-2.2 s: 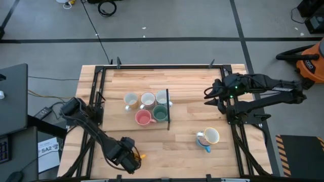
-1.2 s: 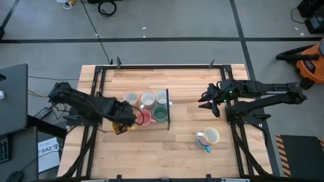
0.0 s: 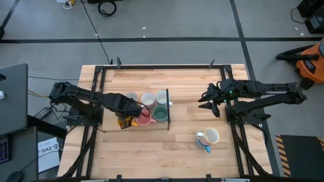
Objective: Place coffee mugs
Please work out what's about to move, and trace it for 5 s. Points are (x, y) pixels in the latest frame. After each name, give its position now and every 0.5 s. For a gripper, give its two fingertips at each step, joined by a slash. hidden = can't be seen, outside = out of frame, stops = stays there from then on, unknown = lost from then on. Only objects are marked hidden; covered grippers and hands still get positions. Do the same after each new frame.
robot's left gripper: (124, 114)/(125, 115) (126, 114)/(126, 115) (127, 111)/(128, 113) (127, 110)/(128, 113) (126, 112)/(128, 116) (128, 104)/(130, 108) (130, 92)/(132, 96) (130, 98)/(132, 103) (130, 101)/(132, 105) (131, 98)/(133, 102) (132, 94)/(134, 98)

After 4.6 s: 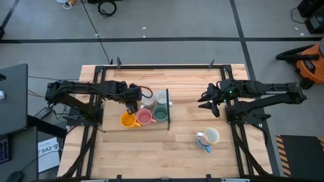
robot's left gripper: (131, 97)/(133, 101) (133, 95)/(135, 99) (134, 97)/(136, 101) (133, 101)/(134, 105) (133, 101)/(134, 105) (133, 101)/(134, 105) (131, 102)/(133, 106) (133, 101)/(134, 105) (132, 101)/(133, 105) (132, 100)/(133, 104) (137, 101)/(139, 105)

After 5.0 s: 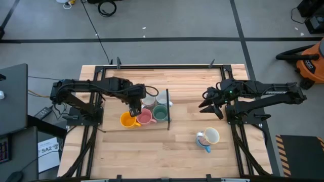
patterned mug with yellow rim: (209, 136) (209, 136) (209, 136) (209, 136) (209, 137) (208, 139) (202, 137) (179, 141) (154, 144) (153, 145) (159, 149)
robot's left gripper: (137, 101)/(139, 105) (153, 110)/(154, 115) (153, 110)/(154, 115) (153, 110)/(154, 115) (153, 110)/(154, 115) (153, 110)/(154, 115) (152, 109)/(153, 114) (139, 105)/(140, 110) (129, 103)/(130, 108) stops
robot's right gripper: (200, 112)/(198, 108) (208, 128)/(206, 124) (213, 131)/(211, 126) (210, 132)/(209, 127) (209, 133)/(208, 129) (208, 133)/(208, 132) (204, 128)/(204, 127) (178, 133)/(178, 132) (152, 140)/(152, 139) (152, 142)/(151, 141) (156, 145)/(155, 144)

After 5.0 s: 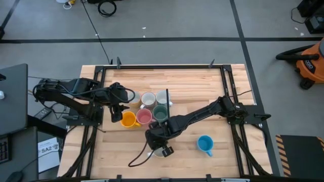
robot's left gripper: (129, 103)/(129, 108) (129, 103)/(130, 108) (129, 103)/(130, 108) (129, 103)/(130, 108) (130, 103)/(131, 108) (137, 114)/(137, 120) (156, 138)/(155, 144) (168, 142)/(167, 148) (169, 140)/(168, 146) (164, 140)/(163, 145) (163, 139)/(162, 144)
robot's right gripper: (156, 145)/(155, 144) (159, 146)/(159, 145) (158, 146)/(157, 144) (157, 147)/(154, 142) (159, 142)/(156, 136) (179, 133)/(176, 127) (190, 125)/(189, 119) (196, 123)/(195, 117) stops

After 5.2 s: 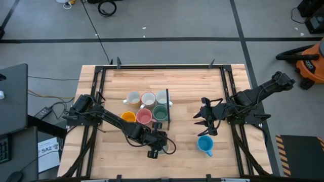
patterned mug with yellow rim: (161, 147) (160, 148) (155, 146) (142, 131) (116, 103) (109, 96) (112, 101) stops
robot's left gripper: (163, 139)/(163, 144) (163, 141)/(163, 143) (160, 142)/(160, 143) (146, 122)/(146, 123) (117, 93)/(117, 94) (108, 86)/(109, 87) (112, 93)/(112, 94) (114, 93)/(114, 94) (113, 93)/(114, 94) (112, 93)/(114, 96) (113, 90)/(115, 94)
robot's right gripper: (194, 124)/(193, 118) (194, 124)/(193, 118) (194, 124)/(193, 118) (194, 124)/(193, 118) (194, 124)/(193, 118) (194, 124)/(193, 118) (194, 124)/(193, 118) (194, 124)/(193, 118) (194, 124)/(193, 118) (194, 124)/(193, 118) (190, 112)/(190, 106)

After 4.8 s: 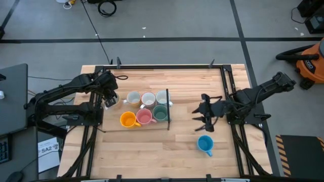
blue mug: (205, 145) (205, 145) (205, 145) (205, 145) (205, 145) (205, 145) (203, 145) (190, 146) (171, 150) (153, 155) (150, 156)
robot's left gripper: (113, 92)/(114, 96) (116, 87)/(117, 90) (128, 95)/(129, 99) (134, 99)/(134, 104) (140, 104)/(140, 108) stops
robot's right gripper: (192, 119)/(192, 113) (188, 103)/(188, 98) (193, 122)/(192, 118) (202, 137)/(200, 132) (203, 137)/(201, 132) (202, 139)/(201, 134) (201, 139)/(201, 137) (190, 138)/(190, 138) (165, 144)/(165, 143) (150, 147)/(150, 146) (151, 148)/(152, 146)

